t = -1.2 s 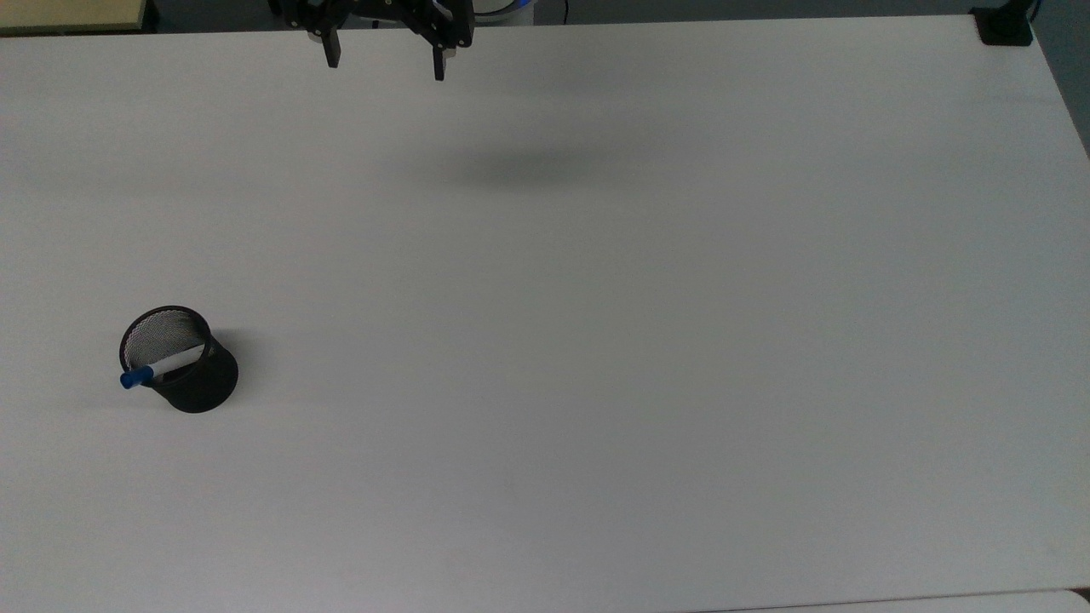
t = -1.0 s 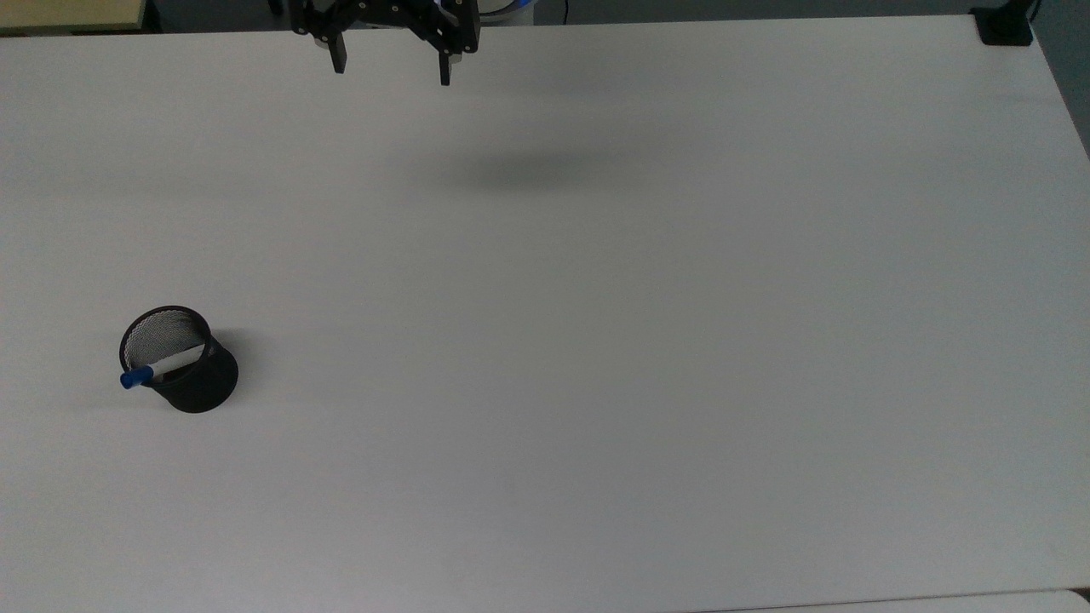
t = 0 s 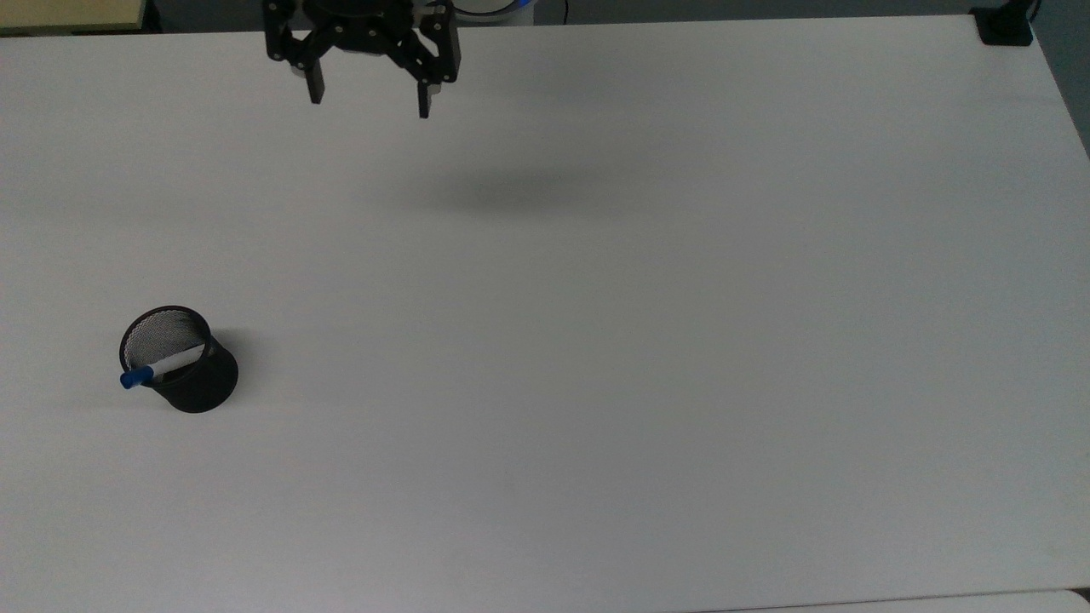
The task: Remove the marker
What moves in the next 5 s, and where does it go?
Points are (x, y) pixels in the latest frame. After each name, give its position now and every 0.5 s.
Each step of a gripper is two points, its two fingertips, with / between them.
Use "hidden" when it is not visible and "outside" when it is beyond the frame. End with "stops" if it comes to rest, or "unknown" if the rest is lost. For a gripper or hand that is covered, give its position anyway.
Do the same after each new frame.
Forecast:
white marker with blue cap: (170, 363) (170, 363) (170, 363) (170, 363) (170, 363) (170, 363) (169, 366) (111, 335) (172, 324) (284, 327) (389, 339)
gripper: (320, 99)/(418, 112) (190, 212)/(284, 238) (117, 295)/(192, 328) (120, 359)/(166, 379) (112, 377)/(150, 395) (121, 392)/(139, 400) (121, 394)/(135, 400) (41, 359)/(57, 366) (125, 356)/(142, 362) (290, 373)/(307, 374) (359, 390)/(404, 390)

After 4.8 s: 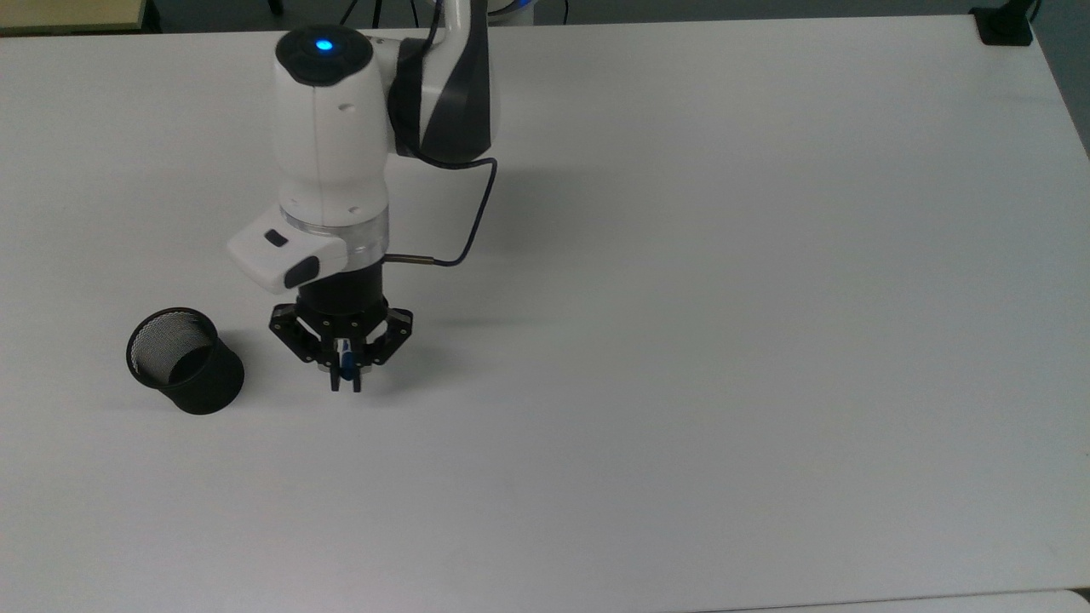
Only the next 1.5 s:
white marker with blue cap: (344, 330) (444, 350) (515, 333) (557, 324)
gripper: (338, 386)/(355, 387) (408, 358)/(490, 354) (422, 166)/(517, 167) (375, 65)/(474, 70)

